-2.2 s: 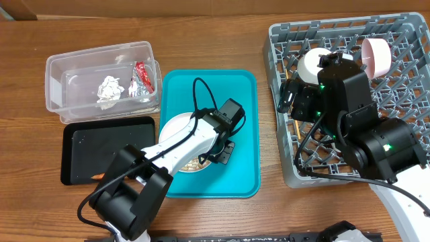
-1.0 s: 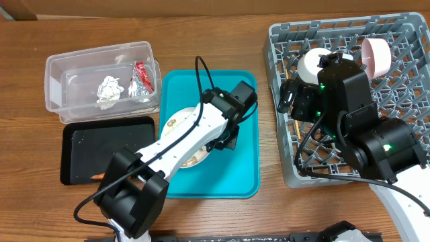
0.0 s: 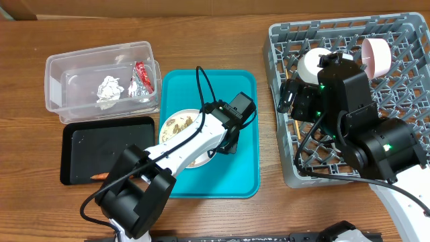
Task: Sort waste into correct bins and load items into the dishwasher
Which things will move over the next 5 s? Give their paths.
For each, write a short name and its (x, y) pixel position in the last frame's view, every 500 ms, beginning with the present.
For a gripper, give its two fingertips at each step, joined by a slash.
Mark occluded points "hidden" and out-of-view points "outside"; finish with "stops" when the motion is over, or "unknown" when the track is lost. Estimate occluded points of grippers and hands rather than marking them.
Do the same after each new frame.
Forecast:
pale pink plate: (189, 138) (189, 138) (188, 138) (189, 138) (189, 138) (190, 135) (191, 136) (180, 133) (159, 127) (142, 124) (133, 123)
rice and peanut food scraps: (186, 140) (186, 140) (185, 137) (186, 139) (187, 138) (187, 135) (187, 135) (176, 133) (156, 128) (138, 125) (130, 125)
robot's left gripper: (211, 143)/(221, 145) (220, 143)/(221, 143) (220, 147)/(220, 147) (220, 137)/(224, 138) (218, 141)/(221, 142) (217, 140)/(217, 140) (220, 150)/(220, 150) (212, 141)/(212, 141) (197, 134)/(197, 134) (169, 124)/(169, 124) (165, 119)/(165, 119)

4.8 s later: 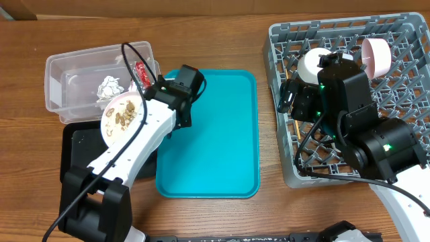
pale pink plate: (133, 124) (132, 121) (129, 124) (123, 129) (118, 128) (115, 125) (113, 121) (112, 125) (112, 133) (116, 134) (121, 123)
rice and peanut food scraps: (130, 125) (130, 125) (128, 131) (125, 140) (122, 144) (121, 146) (119, 148) (118, 152) (117, 159) stops
robot's left gripper: (165, 120)/(165, 120) (165, 115)/(165, 115) (156, 115)/(157, 115) (152, 113)/(152, 113) (135, 106)/(135, 106) (134, 97)/(134, 97) (133, 97)/(133, 97) (131, 109)/(131, 109) (123, 121)/(123, 121) (125, 127)/(125, 127) (124, 125)/(124, 125)

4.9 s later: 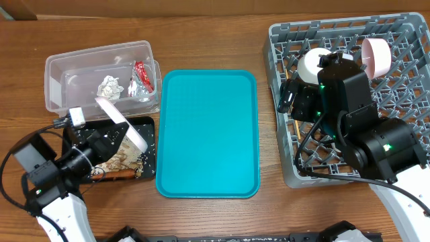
pale pink plate: (121, 124) (120, 118) (141, 95) (207, 54) (263, 44) (273, 59) (279, 68) stops
robot's left gripper: (126, 125)/(126, 125) (122, 125)/(122, 125) (130, 105)/(130, 105) (211, 70)/(211, 70) (277, 42)/(277, 42) (277, 49)/(279, 48) (271, 57)/(280, 52) (223, 63)/(235, 47) (125, 128)/(165, 121) (97, 138)/(141, 130) (101, 135)/(145, 127)
robot's right gripper: (283, 87)/(323, 93) (283, 87)/(323, 93) (283, 87)/(323, 93) (283, 87)/(323, 93) (283, 87)/(323, 93) (283, 87)/(323, 93) (283, 87)/(323, 93) (283, 87)/(323, 93) (283, 87)/(323, 93) (283, 87)/(323, 93) (323, 79)/(365, 91)

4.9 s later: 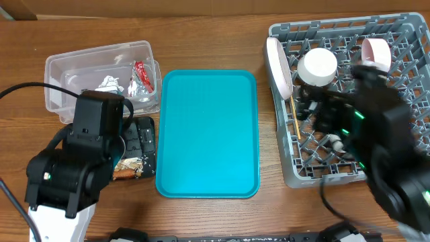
robot's left gripper: (100, 136)/(144, 128) (106, 132)/(148, 125) (113, 129)/(154, 124) (119, 129)/(158, 125) (121, 129)/(159, 125) (121, 129)/(159, 125) (118, 128)/(159, 124) (100, 101)/(145, 100) (103, 136)/(144, 135) (114, 140)/(150, 138) (117, 143)/(153, 142)
robot's right gripper: (307, 84)/(349, 93) (341, 116)/(379, 129) (346, 133)/(379, 147) (332, 133)/(363, 145) (327, 131)/(355, 143) stops

